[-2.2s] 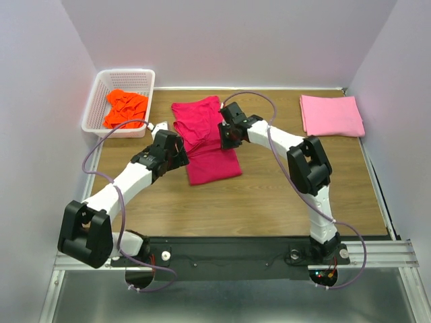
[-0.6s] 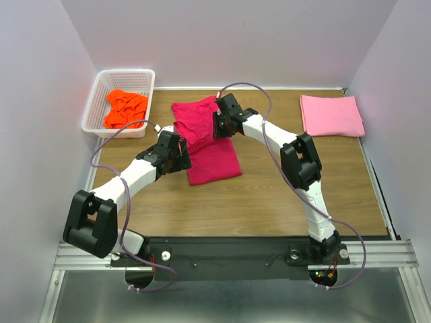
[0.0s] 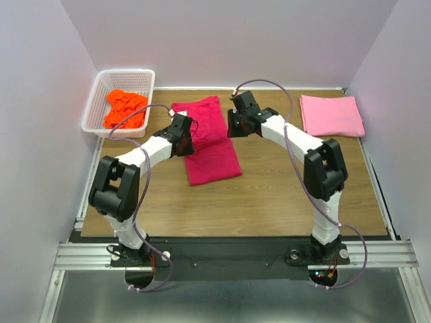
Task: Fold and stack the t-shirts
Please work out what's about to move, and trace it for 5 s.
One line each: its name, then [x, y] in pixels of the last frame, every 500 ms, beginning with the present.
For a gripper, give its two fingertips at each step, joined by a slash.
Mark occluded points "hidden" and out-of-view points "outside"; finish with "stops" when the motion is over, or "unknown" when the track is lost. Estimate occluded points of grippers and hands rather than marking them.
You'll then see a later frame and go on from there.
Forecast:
robot's left gripper: [188, 152]/[190, 152] [191, 145]/[193, 145] [183, 139]/[190, 138] [188, 153]/[199, 152] [189, 150]/[200, 149] [187, 139]/[198, 137] [174, 142]/[194, 136] [188, 173]/[202, 167] [198, 179]/[200, 178] [190, 164]/[193, 162] [189, 152]/[191, 151]
robot's right gripper: [228, 135]/[232, 135] [239, 147]/[243, 147] [243, 154]/[247, 154] [244, 158]/[248, 158] [245, 161]/[249, 161] [245, 161]/[249, 161] [232, 160]/[235, 161] [224, 157]/[225, 157] [231, 170]/[231, 170] [227, 141]/[228, 141] [220, 138]/[220, 138]

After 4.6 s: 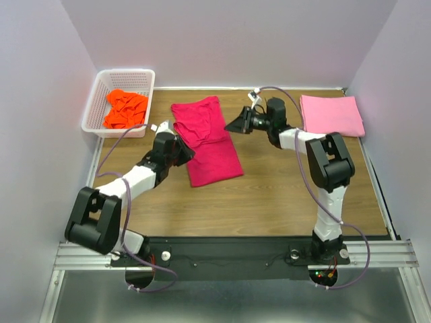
robot's left gripper: [190, 153]/[193, 152] [187, 151]/[189, 150] [184, 146]/[191, 142] [177, 181]/[192, 175] [180, 186]/[191, 181] [183, 184]/[191, 181] [187, 182]/[190, 182] [190, 182]/[190, 182] [190, 181]/[190, 181] [191, 181]/[191, 181] [196, 180]/[196, 180]
robot's right gripper: [223, 130]/[224, 130] [222, 137]/[222, 137] [229, 136]/[230, 136] [237, 156]/[247, 159] [235, 171]/[248, 173] [233, 171]/[246, 172] [232, 168]/[243, 169] [236, 172]/[243, 173] [235, 174]/[242, 174] [237, 174]/[239, 174] [239, 175]/[239, 175]

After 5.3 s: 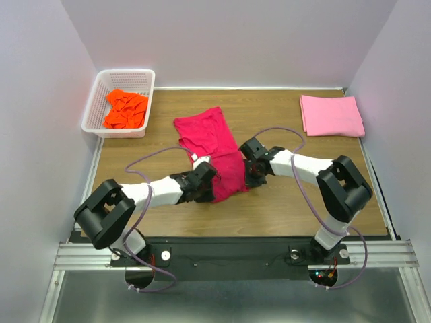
magenta t-shirt: [213, 153] [223, 171] [225, 162] [223, 154] [221, 153] [220, 152] [219, 151] [218, 150] [218, 149] [217, 147] [215, 146]
robot's left gripper: [211, 198]/[211, 198] [209, 220]/[209, 220] [210, 191]/[210, 191] [200, 166]/[200, 166] [192, 156]/[192, 156] [189, 148]/[189, 148] [187, 143]/[187, 143] [187, 140]/[187, 140] [187, 140]/[187, 140] [181, 138]/[187, 136] [185, 126]/[194, 123]
robot's right gripper: [249, 188]/[249, 188] [269, 209]/[269, 209] [268, 174]/[268, 174] [259, 147]/[259, 147] [248, 136]/[248, 136] [245, 129]/[245, 129] [240, 126]/[240, 126] [240, 126]/[240, 126] [238, 125]/[238, 125] [240, 123]/[244, 123] [236, 123]/[244, 123]

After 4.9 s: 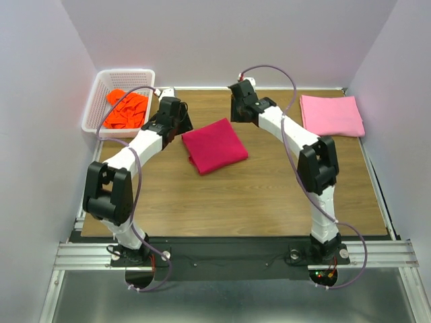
robot's left gripper: [179, 128]/[190, 124] [187, 138]/[191, 137] [184, 130]/[191, 128] [181, 113]/[192, 111] [186, 127]/[194, 125] [179, 135]/[188, 131] [193, 150]/[195, 149] [188, 162]/[192, 160] [207, 143]/[225, 147] [231, 162]/[242, 173] [233, 162]/[240, 171]
robot's right gripper: [236, 117]/[244, 117] [240, 143]/[247, 144] [238, 155]/[243, 155] [221, 103]/[225, 103] [219, 124]/[222, 126] [232, 124]/[236, 126] [225, 149]/[228, 151] [230, 161]/[233, 162] [260, 137]/[276, 143] [280, 159]/[300, 167] [282, 162]/[302, 171]

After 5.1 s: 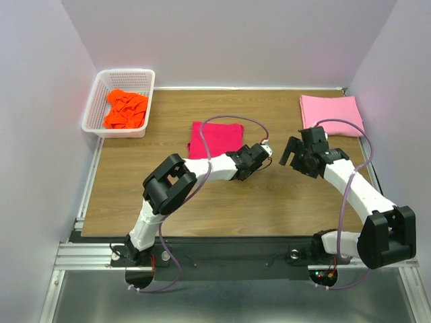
magenta t-shirt: [216, 145] [216, 145] [217, 145] [218, 145] [221, 143] [260, 128] [290, 117] [301, 112] [314, 109] [320, 105] [326, 114]
robot's left gripper: [233, 162]/[240, 171] [237, 166]/[237, 166] [235, 159]/[235, 159] [238, 162]/[238, 162] [234, 159]/[248, 166] [179, 135]/[200, 135] [170, 160]/[190, 158] [170, 161]/[190, 159] [171, 161]/[191, 159] stops
robot's right gripper: [282, 162]/[302, 171] [275, 160]/[293, 170] [253, 149]/[263, 164] [227, 141]/[234, 154] [230, 149]/[230, 149] [272, 125]/[272, 125] [303, 103]/[303, 103] [318, 103]/[318, 103] [329, 99]/[329, 99] [335, 97]/[335, 97] [339, 108]/[339, 108]

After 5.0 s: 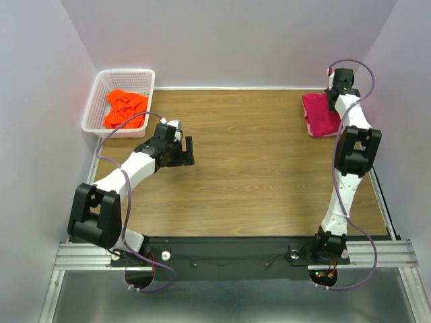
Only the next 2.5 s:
robot's left gripper: [174, 163]/[193, 161] [174, 163]/[194, 162] [161, 142]/[183, 140] [110, 143]/[134, 131] [84, 166]/[107, 151] [87, 167]/[106, 152]
robot's right gripper: [339, 109]/[339, 109] [334, 115]/[347, 114] [358, 97]/[382, 101] [385, 98]/[413, 116] [373, 133]/[402, 149] [365, 133]/[394, 146]

